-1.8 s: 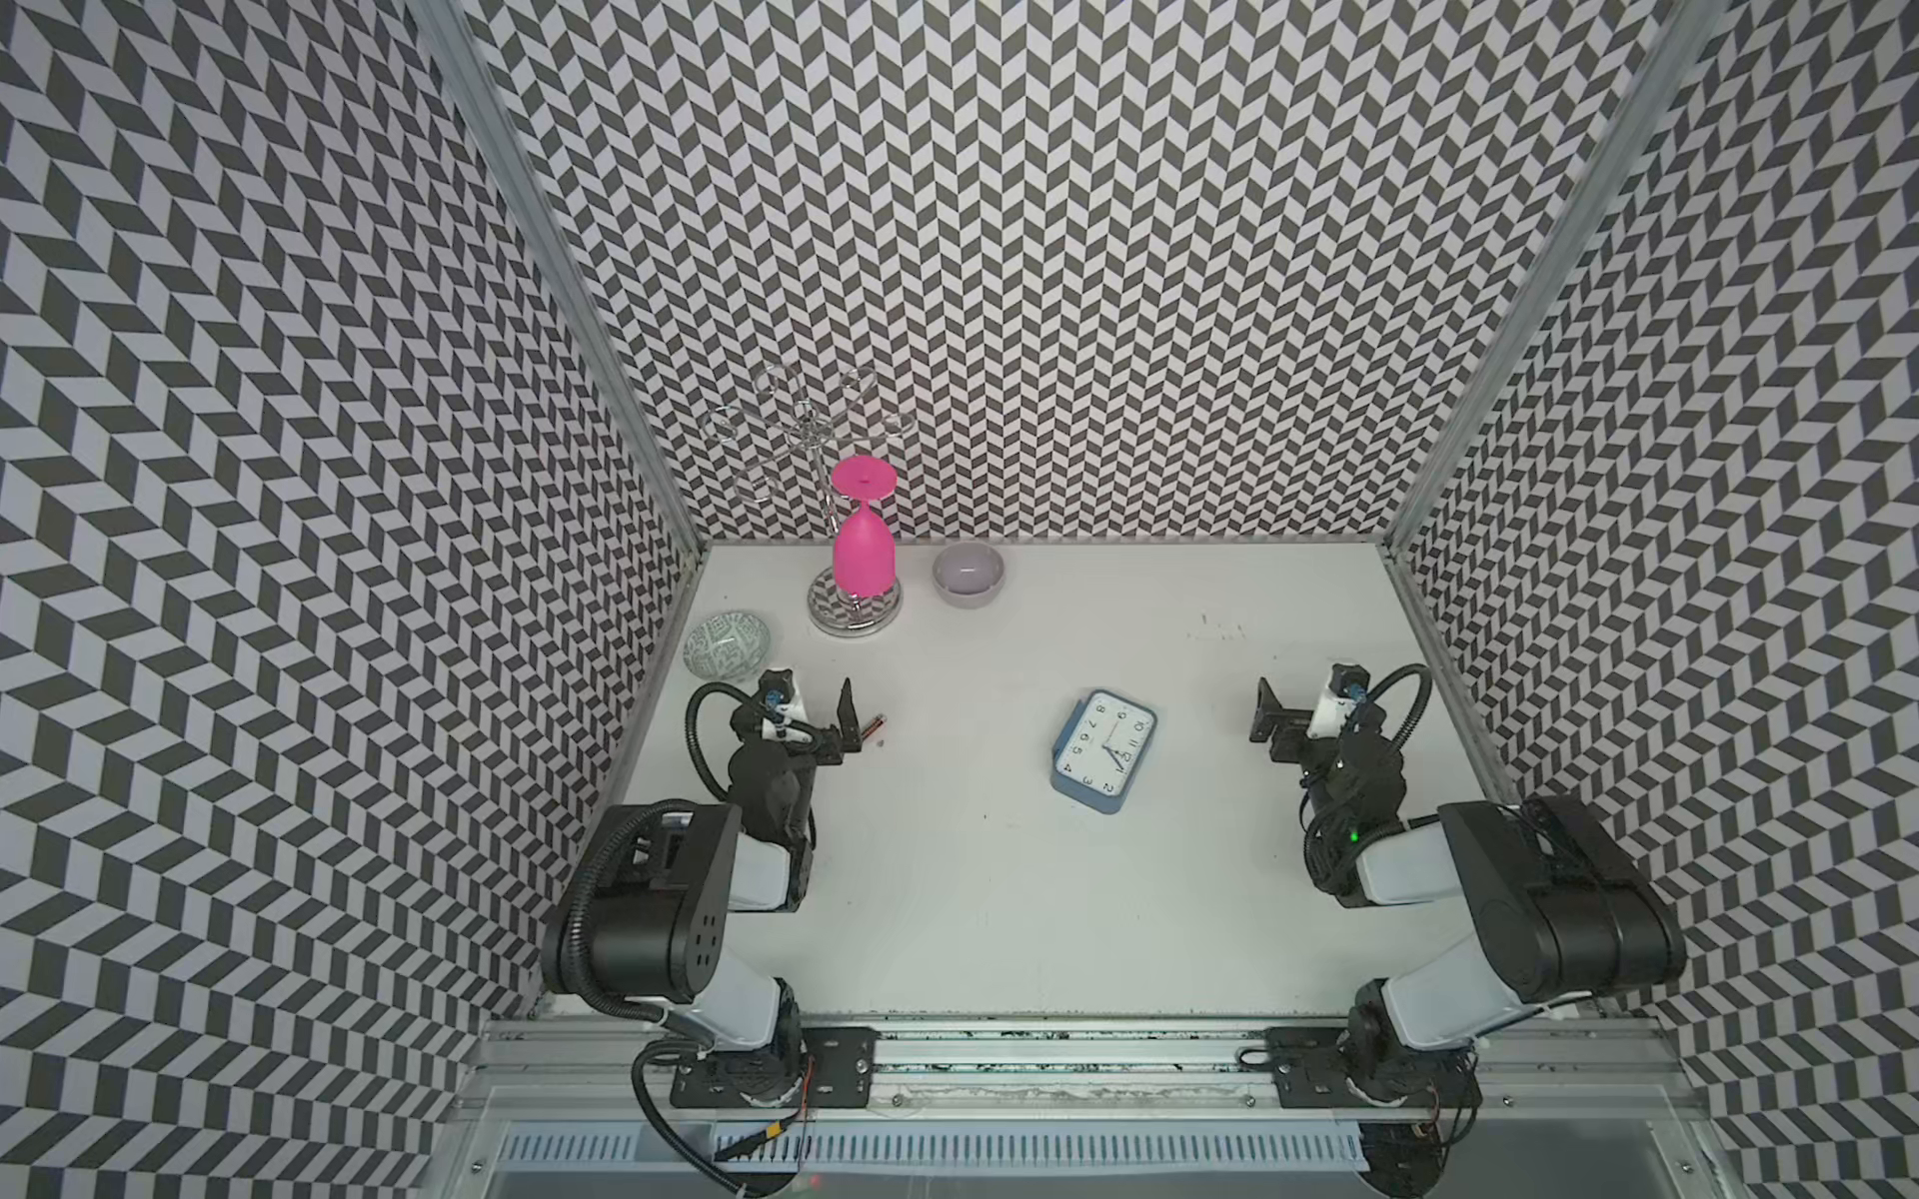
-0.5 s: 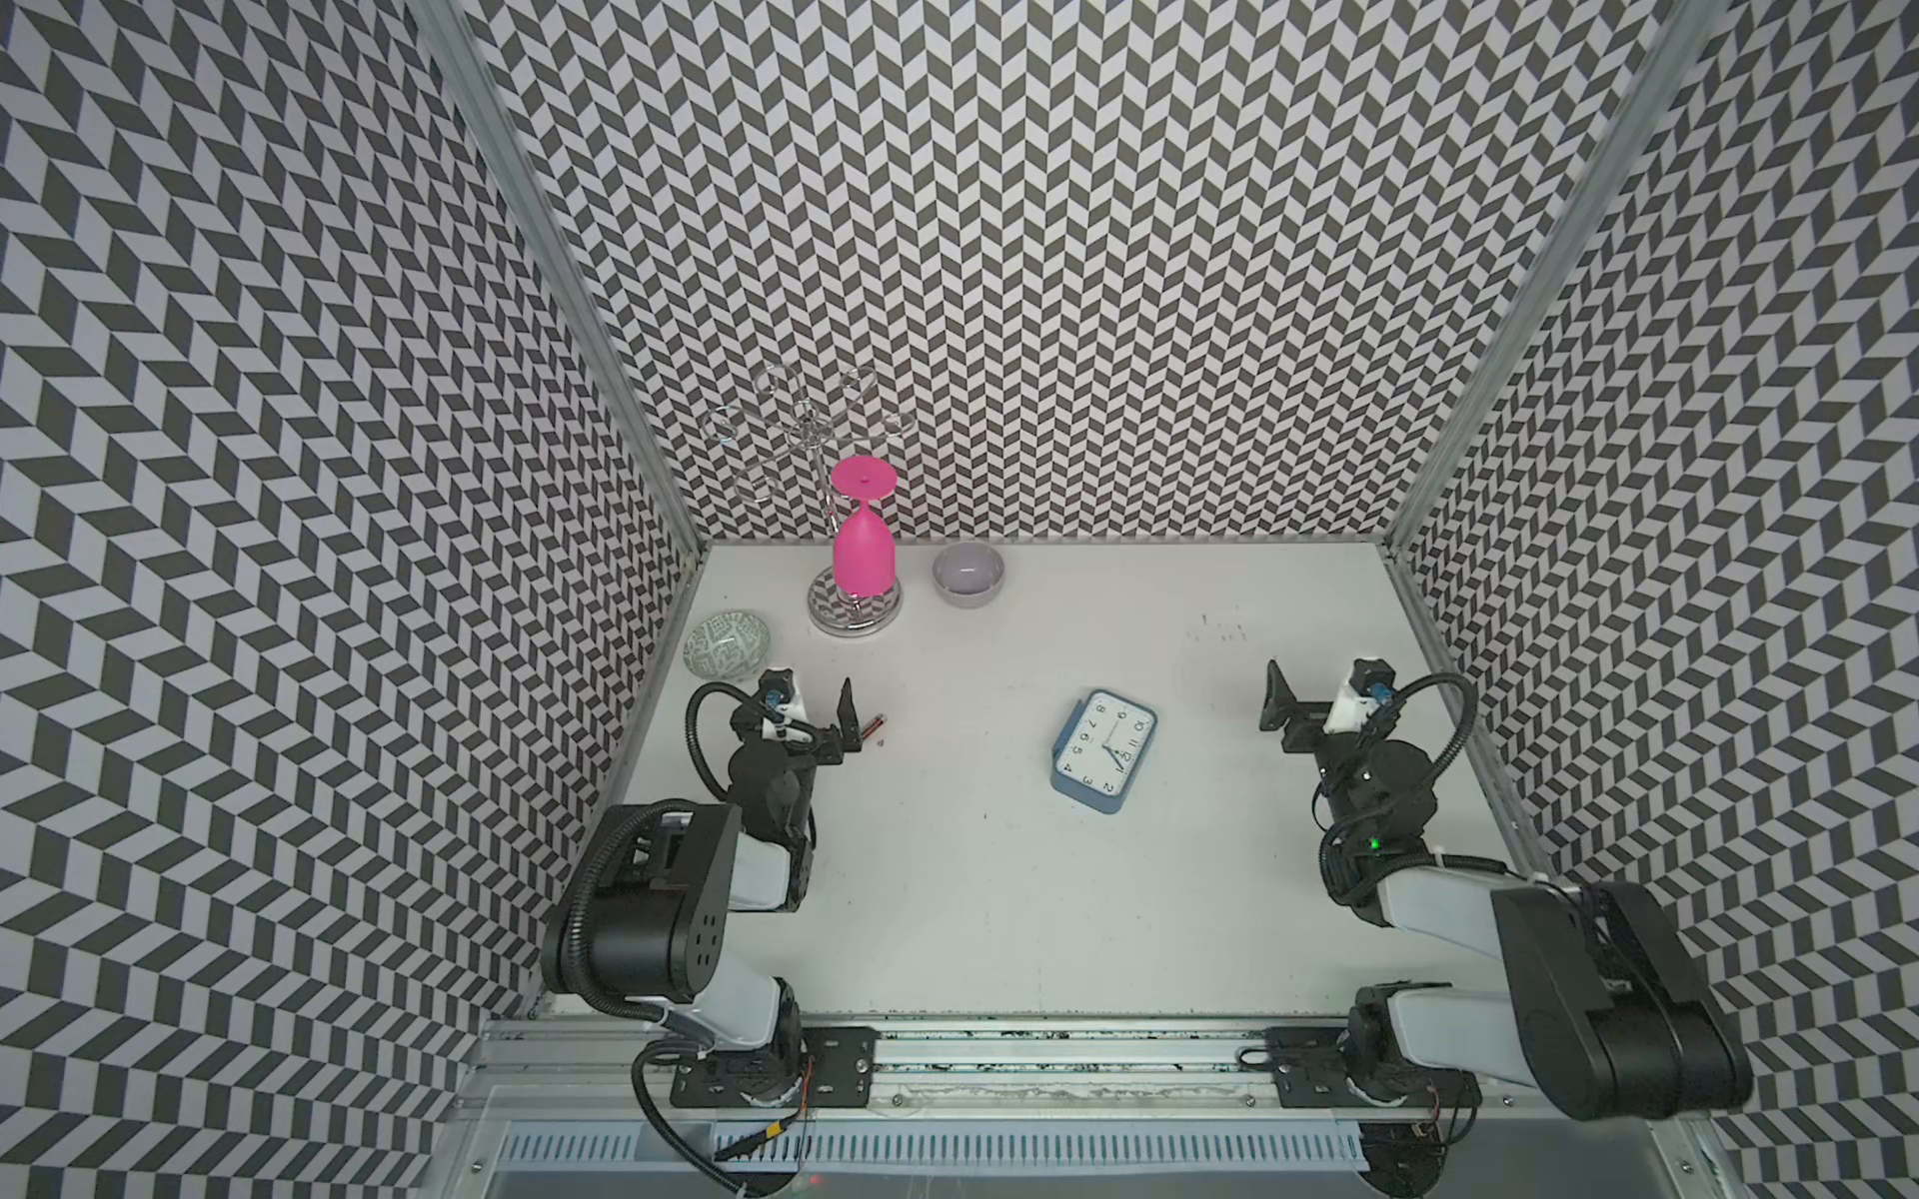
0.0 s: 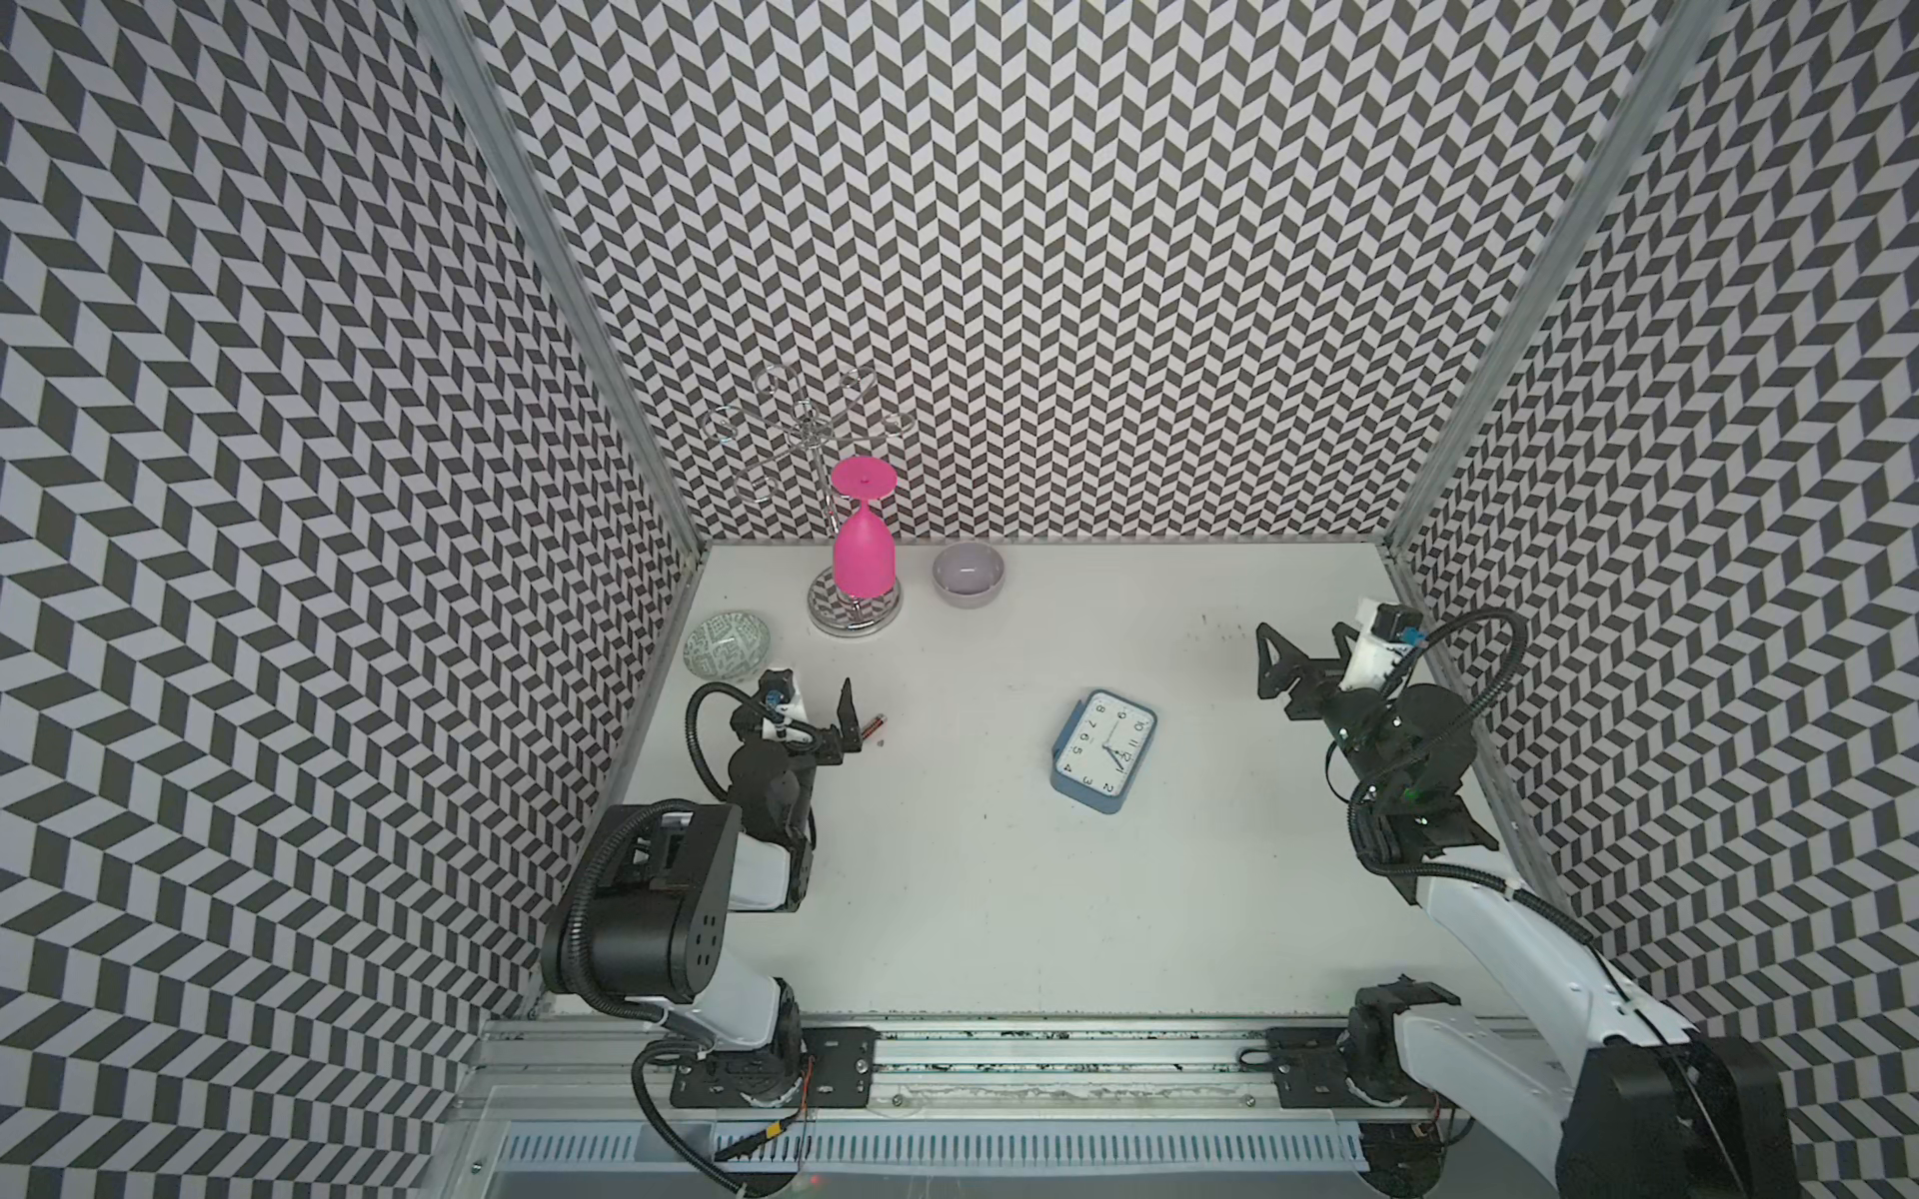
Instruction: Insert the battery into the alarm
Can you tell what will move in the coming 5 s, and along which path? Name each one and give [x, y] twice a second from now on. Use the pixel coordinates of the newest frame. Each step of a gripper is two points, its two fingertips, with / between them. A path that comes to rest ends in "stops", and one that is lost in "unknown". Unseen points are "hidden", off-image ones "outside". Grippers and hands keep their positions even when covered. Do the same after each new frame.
blue alarm clock: [1103, 749] [1103, 749] [1103, 749] [1103, 749] [1083, 749] [1076, 749] [1067, 751] [1059, 752] stops
robot's left gripper: [771, 684]/[846, 683] [771, 684]/[846, 683] [833, 643]/[916, 652] [971, 657]/[1039, 686] [1000, 679]/[1061, 685] [1011, 733]/[1048, 730] [1018, 738]/[1044, 736] [1013, 732]/[1028, 730] [1006, 732]/[1014, 730] stops
robot's right gripper: [1260, 627]/[1332, 627] [1159, 703]/[1203, 701] [1134, 718]/[1164, 721] [1129, 734]/[1151, 736] [1112, 729]/[1125, 728] [1102, 727]/[1132, 725] [1102, 742]/[1130, 743] [1099, 739]/[1125, 745] [1089, 743]/[1111, 753] [1078, 744]/[1101, 760] [1061, 743]/[1078, 759]

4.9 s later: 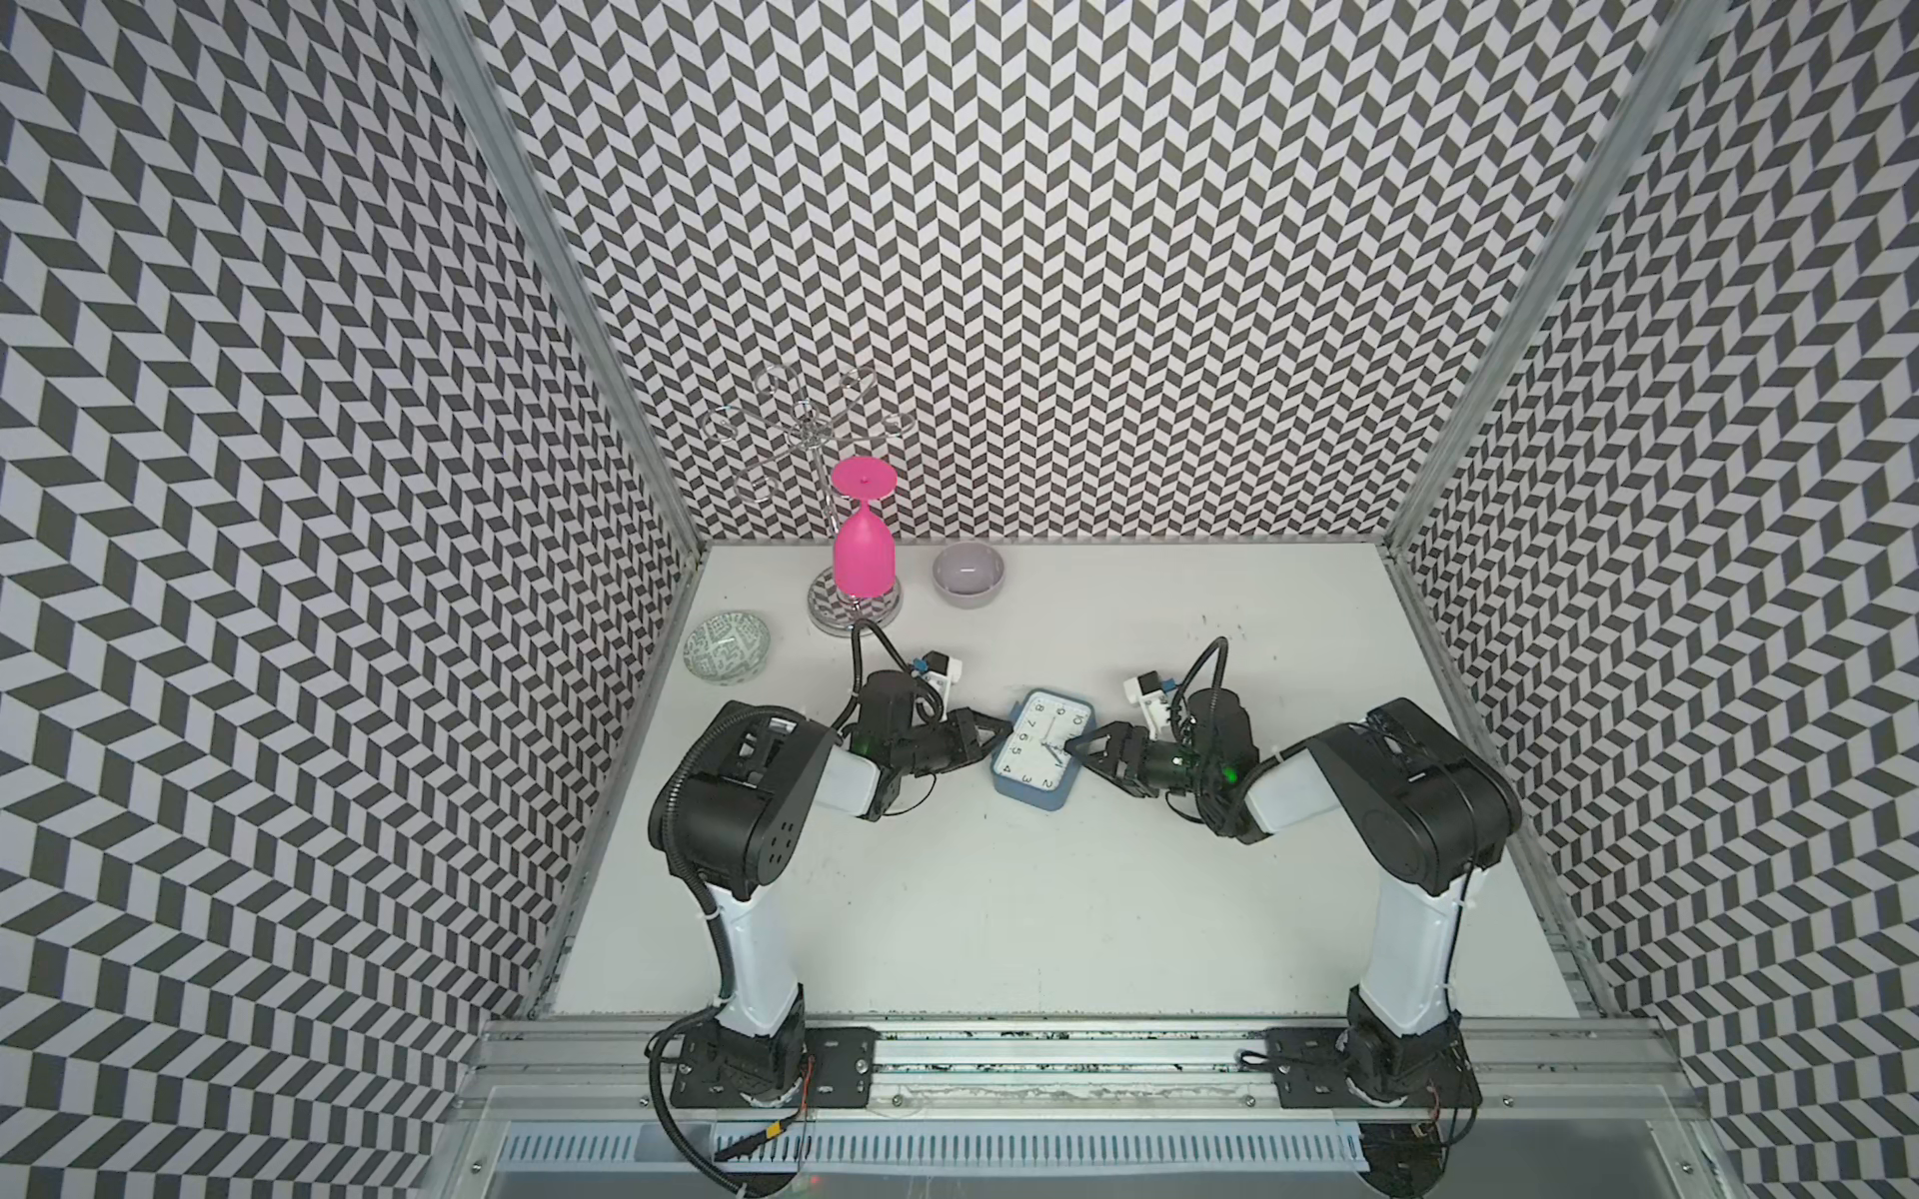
blue alarm clock: [1043, 749] [1054, 735] [1065, 721] [1076, 707] [1109, 695] [1091, 707] [1088, 715] [1088, 716] [1086, 720] [1080, 730] [1073, 740]
robot's left gripper: [1002, 731]/[1009, 729] [997, 734]/[1009, 729] [992, 736]/[1015, 729] [977, 717]/[1025, 703] [987, 700]/[1025, 669] [1031, 673]/[1060, 634] [1039, 704]/[1068, 668] [1049, 707]/[1065, 685] [1044, 713]/[1060, 692] [1027, 716]/[1043, 700] [1032, 737]/[1047, 722]
robot's right gripper: [1065, 746]/[1083, 762] [1061, 743]/[1072, 757] [1063, 740]/[1072, 751] [1090, 712]/[1109, 714] [1114, 715]/[1144, 703] [1098, 728]/[1126, 710] [1087, 736]/[1112, 718] [1085, 739]/[1107, 721] [1058, 752]/[1108, 713] [1041, 792]/[1101, 732] [1119, 710]/[1173, 698]

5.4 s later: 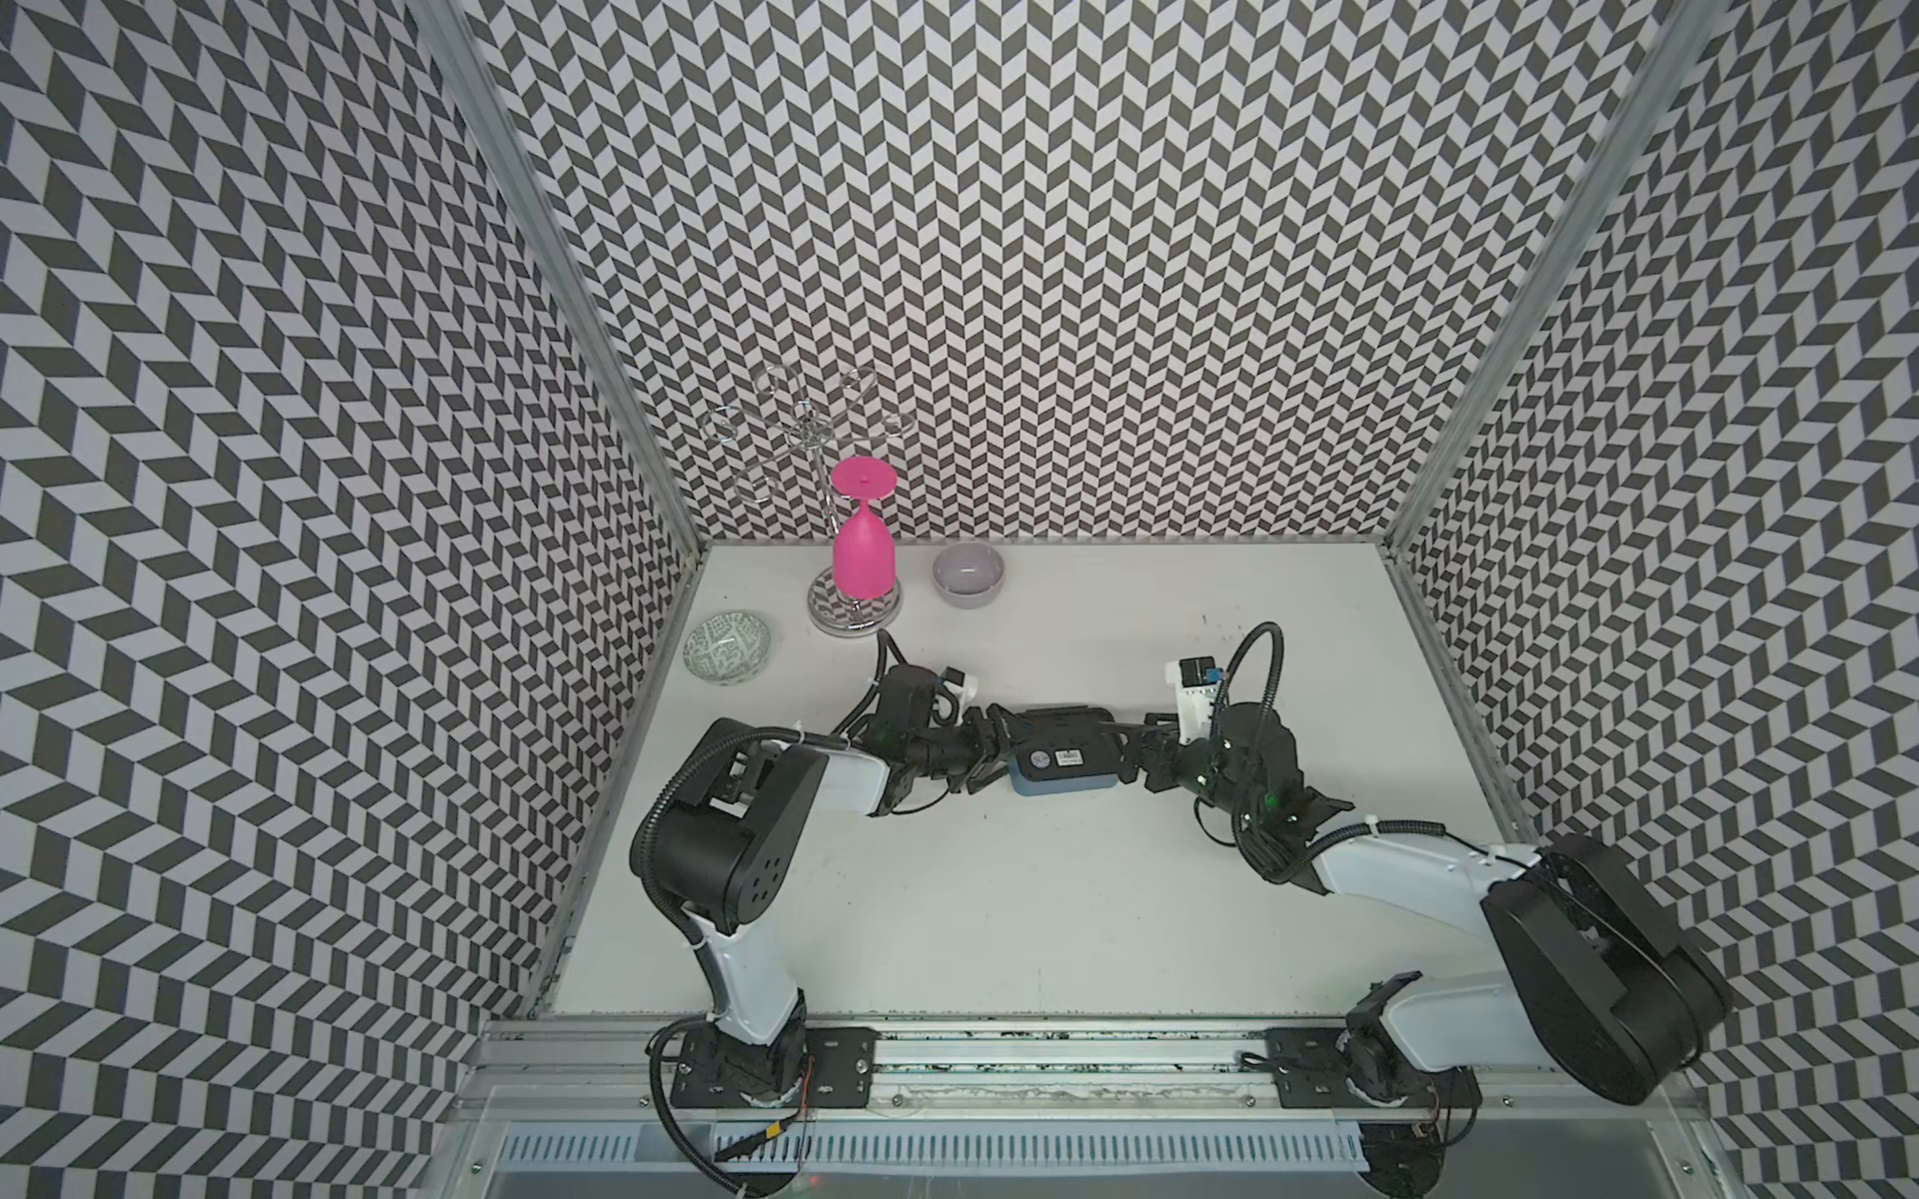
blue alarm clock: [1061, 749] [1061, 755] [1061, 755] [1058, 750] [1052, 743] [1052, 748] [1056, 760] [1060, 771] [1064, 779] [1079, 803] [1083, 809]
black battery cover: [1061, 731] [1061, 737] [1061, 737] [1058, 732] [1055, 725] [1060, 731] [1066, 744] [1073, 757] [1079, 767] [1094, 791] [1097, 797]
robot's left gripper: [1020, 760]/[1043, 734] [993, 757]/[1033, 721] [966, 761]/[1015, 732] [938, 759]/[994, 735] [933, 757]/[990, 735] [920, 768]/[971, 740] [949, 762]/[1002, 741] [945, 760]/[1000, 743] [928, 749]/[980, 737] [964, 760]/[1016, 749] [1007, 775]/[1052, 758]
robot's right gripper: [1098, 726]/[1145, 718] [1088, 702]/[1131, 698] [1055, 689]/[1085, 659] [1040, 716]/[1058, 686] [1045, 704]/[1054, 692] [1069, 716]/[1075, 712] [1082, 739]/[1102, 732] [1066, 725]/[1083, 719] [1082, 744]/[1089, 742] [1105, 775]/[1112, 774] [1094, 748]/[1118, 747]

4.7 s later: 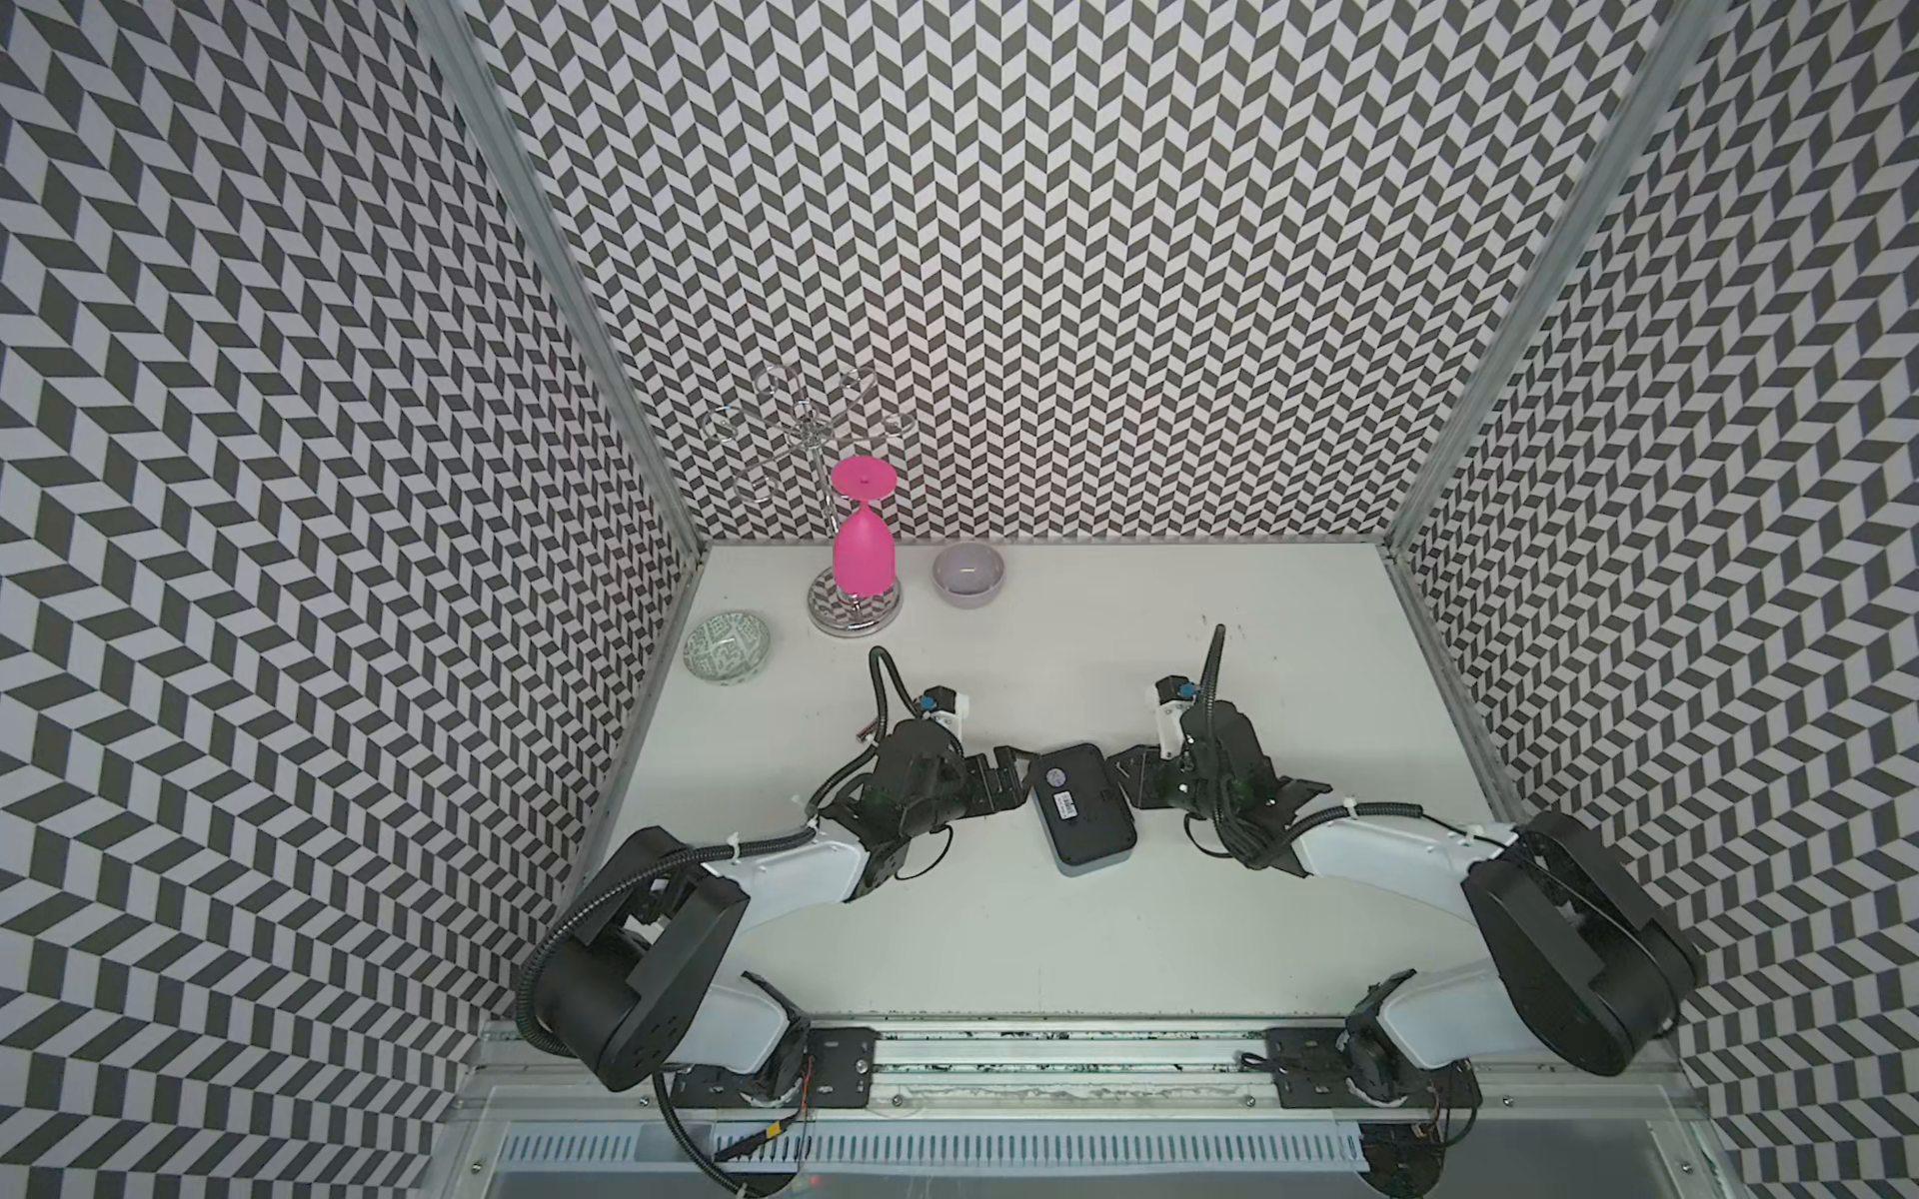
robot's left gripper: [985, 769]/[1038, 759] [1024, 805]/[1063, 787] stops
robot's right gripper: [1107, 762]/[1119, 762] [1082, 756]/[1106, 753] [1075, 779]/[1099, 775] [1077, 788]/[1104, 785] [1077, 792]/[1108, 788] [1067, 789]/[1098, 785] [1067, 788]/[1093, 785] [1072, 786]/[1093, 786] [1077, 781]/[1089, 782] stops

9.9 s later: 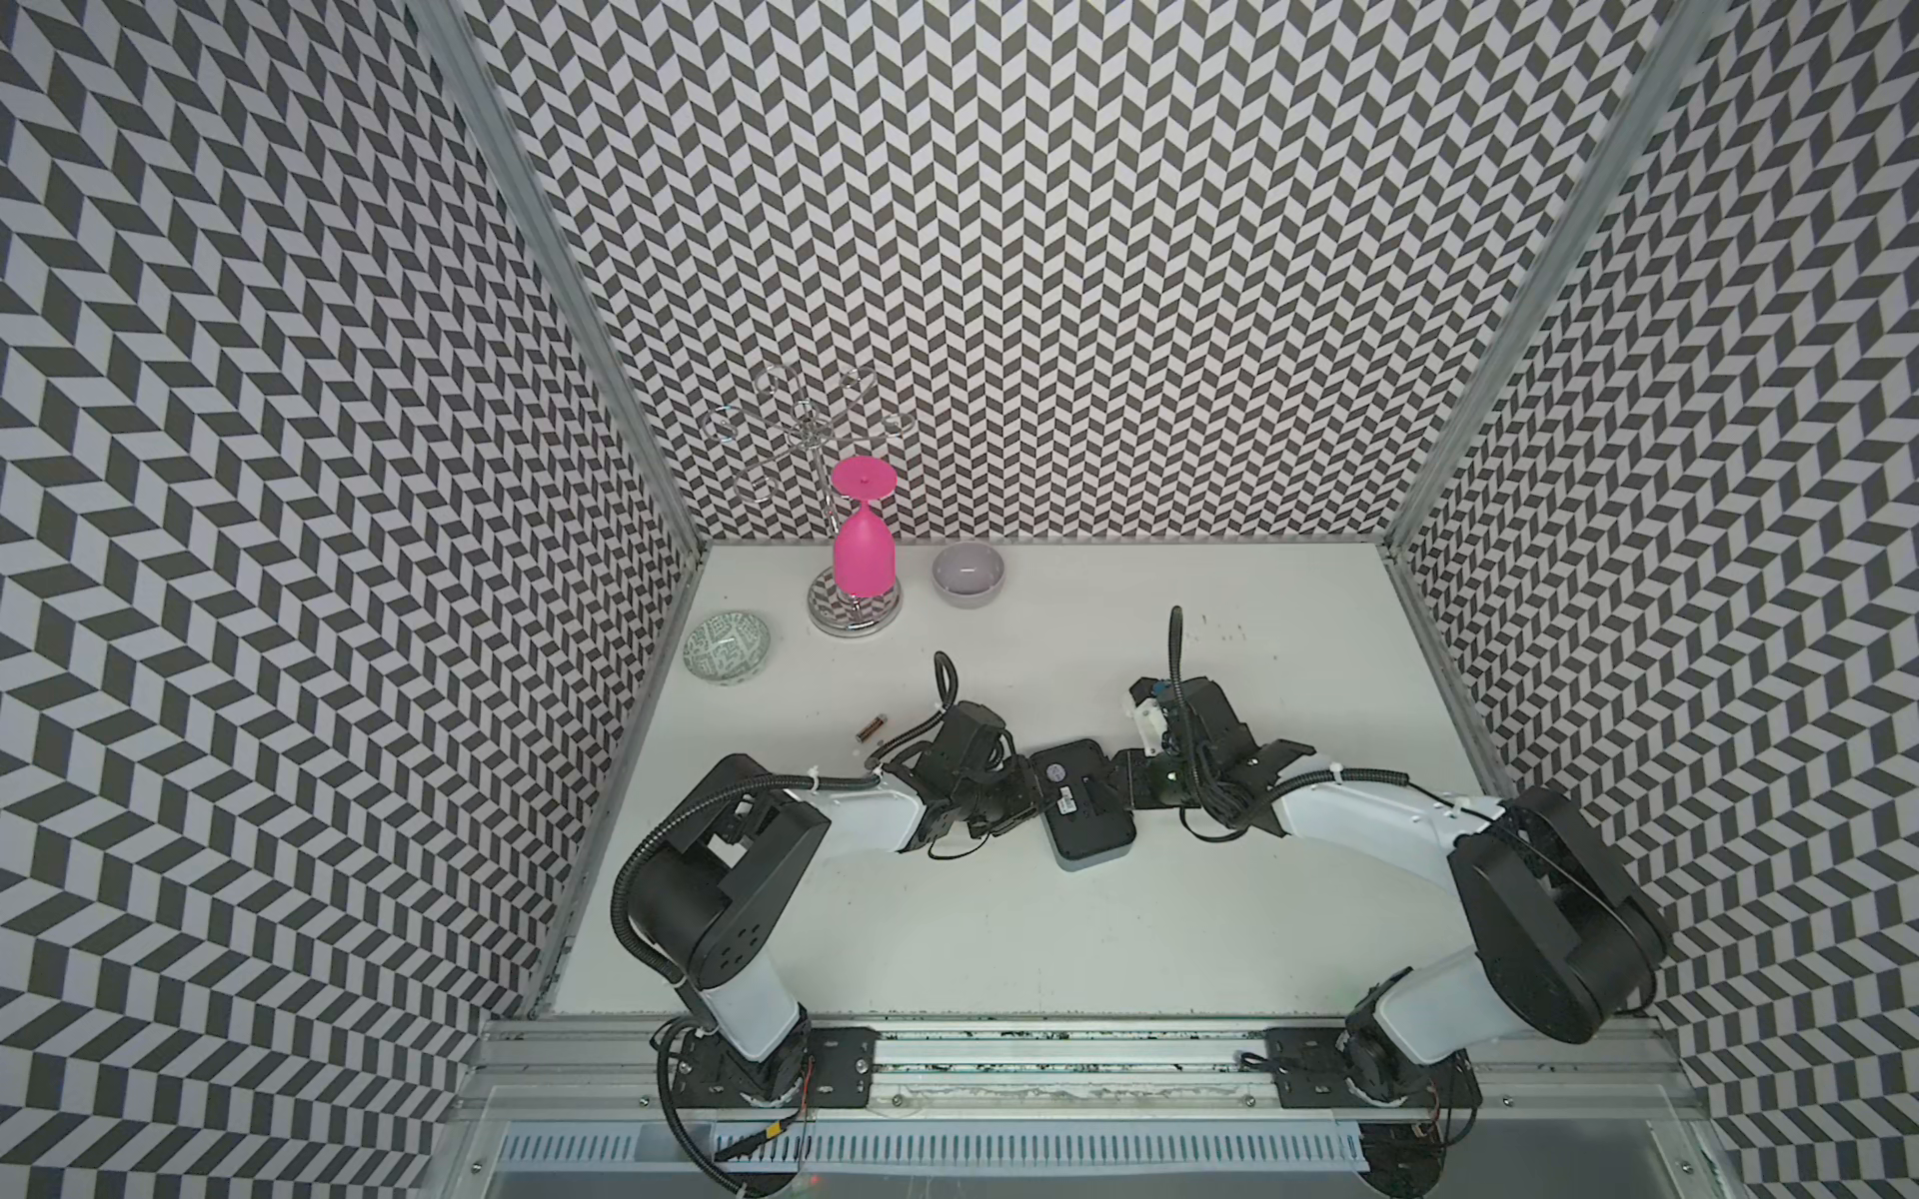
black battery cover: [1097, 794] [1097, 794] [1097, 794] [1097, 792] [1100, 785] [1115, 772] [1162, 745] [1167, 765] stops
robot's left gripper: [1037, 806]/[1059, 794] [1036, 806]/[1058, 793] [1036, 806]/[1058, 794] [1035, 806]/[1056, 793] [1035, 806]/[1056, 794] [1034, 805]/[1055, 793] [1033, 805]/[1055, 793] [1019, 805]/[1054, 787] [958, 731]/[1023, 715] [872, 657]/[941, 666] [848, 688]/[901, 708]
robot's right gripper: [1095, 782]/[1111, 782] [1094, 794]/[1109, 794] [1094, 790]/[1109, 791] [1089, 790]/[1101, 790] [1093, 791]/[1101, 791] [1113, 760]/[1119, 760] [1168, 744]/[1174, 746] [1164, 758]/[1186, 763] [1154, 731]/[1198, 737] [1122, 735]/[1164, 732] [1109, 742]/[1148, 736]

